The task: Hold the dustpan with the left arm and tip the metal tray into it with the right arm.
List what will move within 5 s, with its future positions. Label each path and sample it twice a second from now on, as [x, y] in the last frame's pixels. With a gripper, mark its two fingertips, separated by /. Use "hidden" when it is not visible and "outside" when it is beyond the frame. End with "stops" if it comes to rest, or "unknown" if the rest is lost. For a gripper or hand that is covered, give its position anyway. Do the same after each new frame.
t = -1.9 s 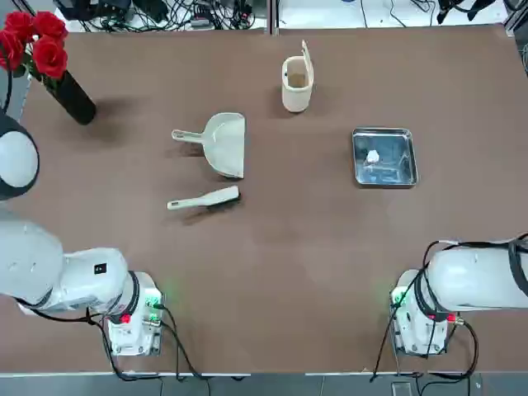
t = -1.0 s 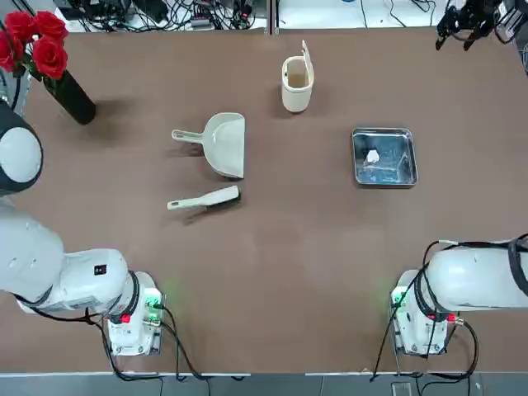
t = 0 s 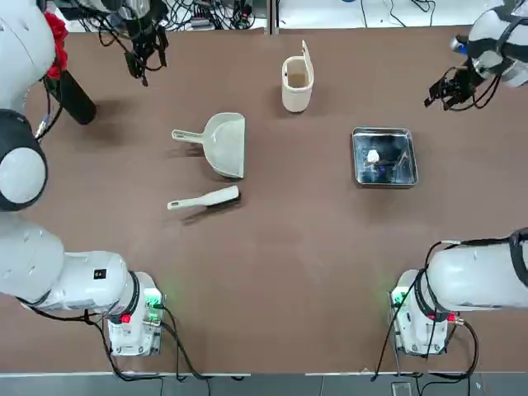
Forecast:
pale green dustpan: [219, 144] [219, 144] [219, 144] [219, 144] [219, 144] [219, 144] [219, 144] [219, 140] [225, 129] [248, 135] [276, 135]
metal tray: [384, 157] [384, 157] [384, 157] [384, 157] [384, 157] [385, 158] [385, 160] [385, 160] [387, 144] [391, 119] [389, 97]
crumpled white paper: [373, 156] [373, 156] [373, 156] [373, 156] [373, 156] [373, 157] [374, 159] [374, 160] [374, 146] [376, 121] [371, 100]
left gripper: [146, 86]/[164, 66] [158, 105]/[171, 87] [170, 124]/[178, 108] [182, 144]/[186, 129] [184, 147]/[186, 133] [185, 148]/[187, 136] [186, 148]/[187, 137] [186, 140]/[188, 131] [191, 129]/[193, 119] [213, 135]/[215, 124] [241, 138]/[243, 127]
right gripper: [426, 106]/[446, 110] [419, 119]/[435, 124] [413, 133]/[425, 138] [406, 146]/[415, 152] [405, 149]/[414, 154] [405, 150]/[412, 155] [404, 151]/[411, 154] [404, 150]/[411, 153] [407, 136]/[413, 139] [414, 106]/[420, 110] [414, 78]/[420, 83]

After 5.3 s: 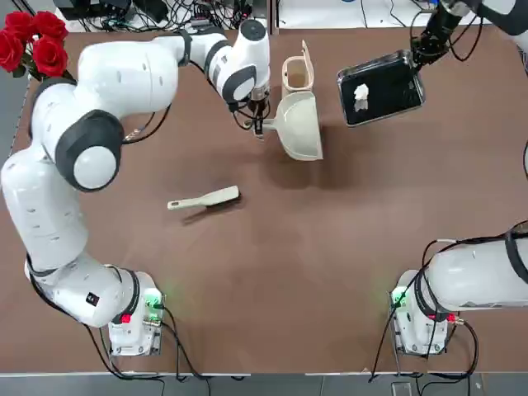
pale green dustpan: [294, 126] [302, 126] [305, 125] [305, 123] [305, 122] [305, 120] [305, 120] [302, 123] [285, 119] [260, 112] [245, 79]
metal tray: [381, 87] [359, 95] [348, 96] [344, 93] [340, 89] [335, 84] [342, 78] [349, 71] [367, 46] [388, 49] [403, 73]
crumpled white paper: [361, 92] [330, 101] [318, 105] [318, 105] [311, 114] [300, 130] [298, 133] [295, 134] [278, 130] [252, 122] [237, 91]
left gripper: [259, 134]/[260, 123] [266, 135]/[266, 123] [269, 135]/[269, 122] [269, 134]/[269, 122] [269, 133]/[269, 121] [269, 132]/[269, 120] [268, 132]/[268, 120] [266, 133]/[266, 120] [249, 125]/[250, 113] [223, 114]/[224, 102] [206, 83]/[208, 72]
right gripper: [408, 66]/[413, 70] [382, 64]/[387, 68] [365, 62]/[371, 66] [354, 60]/[360, 64] [345, 56]/[351, 60] [338, 51]/[344, 55] [344, 44]/[350, 48] [355, 33]/[361, 37] [388, 8]/[394, 13] [418, 18]/[424, 22] [433, 49]/[438, 54]

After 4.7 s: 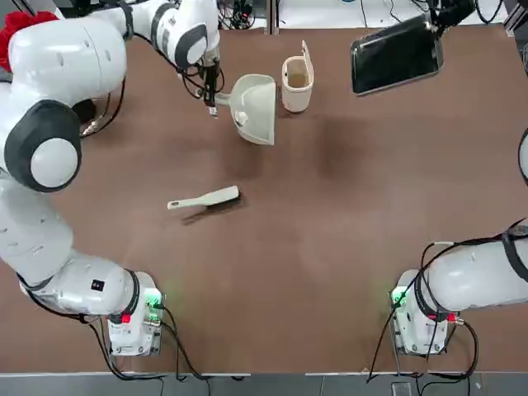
pale green dustpan: [248, 107] [243, 60] [246, 40] [255, 32] [262, 24] [268, 22] [273, 23] [276, 24] [278, 25] [280, 27] [284, 29]
metal tray: [396, 55] [408, 84] [409, 117] [398, 140] [392, 146] stops
crumpled white paper: [240, 118] [235, 73] [238, 54] [247, 44] [254, 35] [263, 40] [270, 48] [272, 49] [274, 51] [277, 54] [279, 57]
left gripper: [211, 109]/[213, 97] [203, 66]/[205, 55] [207, 48]/[210, 36] [218, 39]/[220, 27] [227, 27]/[230, 16] [238, 18]/[240, 8] [246, 13]/[247, 4] [249, 10]/[251, 2] [253, 7]/[255, 1] [257, 7]/[259, 0] [264, 7]/[267, 0]
right gripper: [427, 29]/[433, 33] [436, 63]/[442, 67] [432, 100]/[438, 105] [419, 127]/[425, 131] [414, 131]/[421, 136] [416, 122]/[428, 128] [423, 101]/[442, 105] [435, 70]/[459, 70] [447, 39]/[476, 35] [450, 32]/[481, 28] [451, 31]/[483, 29]

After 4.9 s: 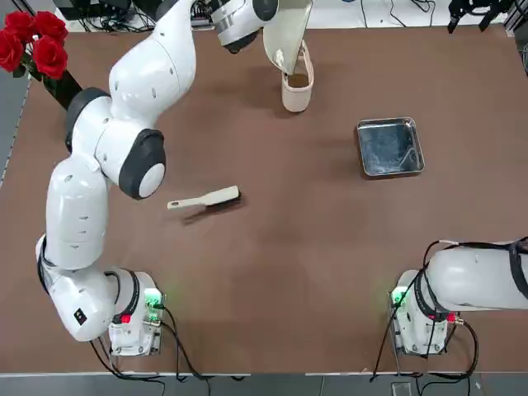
pale green dustpan: [284, 29] [284, 28] [283, 28] [285, 29] [286, 30] [289, 29] [290, 26] [265, 4] [238, 27] [223, 86] [215, 124]
left gripper: [264, 7]/[266, 0] [265, 6]/[267, 0] [265, 6]/[268, 0] [268, 6]/[271, 0] [272, 7]/[274, 0] [276, 7]/[278, 0] [279, 5]/[281, 0] outside [207, 18]/[210, 8] [187, 85]/[190, 74] [177, 127]/[179, 116]
right gripper: [450, 33]/[482, 31] [454, 24]/[487, 25] [457, 21]/[492, 23] [457, 20]/[492, 23] [458, 18]/[493, 22] [458, 17]/[492, 20] stops

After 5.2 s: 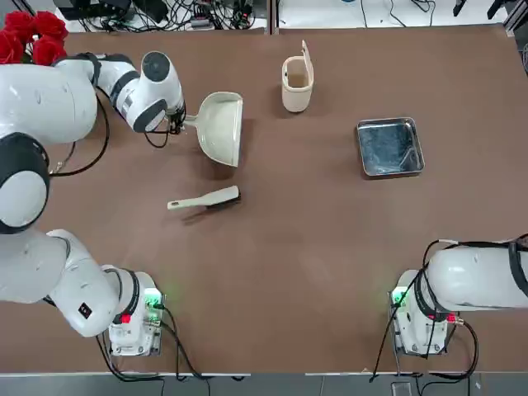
left gripper: [177, 130]/[180, 119] [177, 129]/[180, 118] [179, 127]/[182, 117] [181, 128]/[183, 118] [182, 135]/[184, 125] [182, 135]/[185, 125] [186, 135]/[189, 121] [179, 121]/[184, 111] [162, 95]/[172, 70] [136, 66]/[151, 44] [110, 38]/[130, 18]

